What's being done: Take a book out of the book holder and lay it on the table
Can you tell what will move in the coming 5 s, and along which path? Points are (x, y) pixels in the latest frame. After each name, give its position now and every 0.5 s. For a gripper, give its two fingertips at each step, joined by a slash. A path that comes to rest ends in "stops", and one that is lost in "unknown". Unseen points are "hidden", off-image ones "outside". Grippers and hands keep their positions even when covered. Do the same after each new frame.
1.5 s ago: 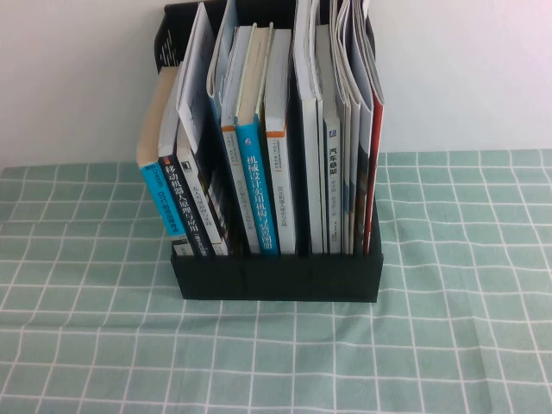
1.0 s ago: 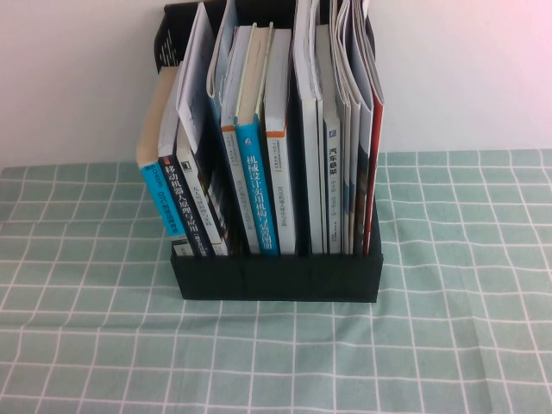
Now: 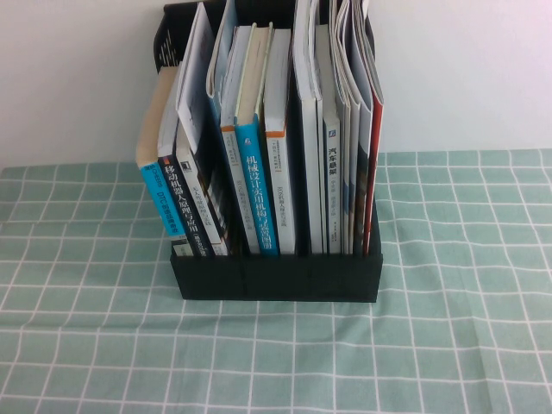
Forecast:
thin red and white book: (366, 142) (366, 142) (366, 142) (366, 142) (366, 142) (366, 142) (371, 144) (366, 142) (361, 142) (356, 142) (354, 142)
robot's left gripper: outside outside outside outside (88, 52)/(88, 52) (356, 52)/(356, 52) (382, 89)/(382, 89) (394, 67)/(394, 67) (380, 104)/(380, 104) (361, 102)/(361, 102) (359, 104)/(359, 104)
robot's right gripper: outside outside outside outside outside outside outside outside (548, 201)/(549, 199) (478, 198)/(496, 175) (364, 213)/(388, 181)

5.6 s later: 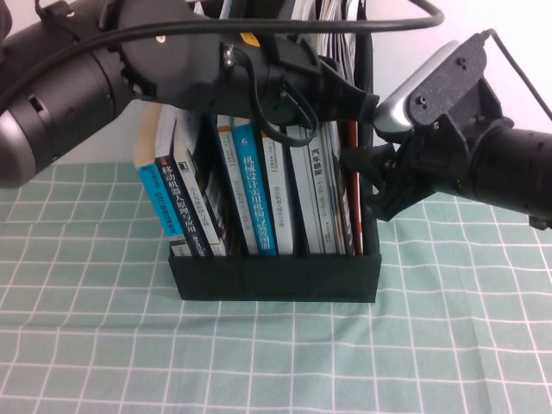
thin red and white book: (353, 142) (361, 139) (366, 140) (363, 160) (382, 95) (430, 57) (477, 19) (440, 70) (346, 179) (288, 262) (280, 305)
robot's left gripper: (357, 102)/(357, 102) (353, 102)/(353, 102) (354, 101)/(354, 101) (354, 101)/(354, 101) (344, 50)/(344, 50) (320, 1)/(320, 1) outside outside outside outside outside
robot's right gripper: (347, 159)/(374, 134) (348, 171)/(371, 151) (357, 185)/(379, 170) (355, 186)/(357, 184) (383, 105)/(385, 104) outside outside outside (327, 107)/(327, 104) (246, 278)/(246, 276) (236, 271)/(236, 270)

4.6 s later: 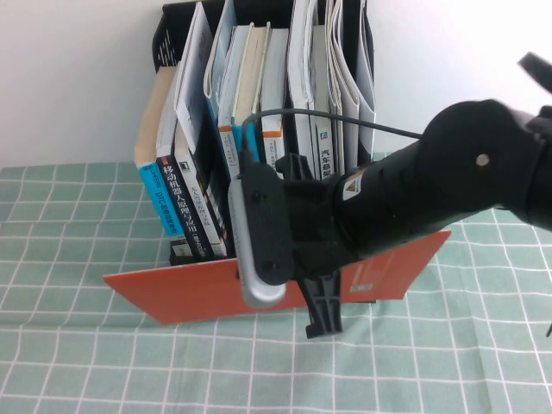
thin red and white book: (278, 278) (280, 312) (282, 347) (285, 381) stops
robot's left gripper: outside outside outside outside outside (17, 268)/(17, 268) (90, 288)/(90, 288) outside outside outside outside
robot's right gripper: (243, 270)/(242, 268) (235, 280)/(235, 279) (256, 367)/(250, 331) (262, 404)/(251, 356) (411, 68)/(412, 66) outside outside outside outside stops

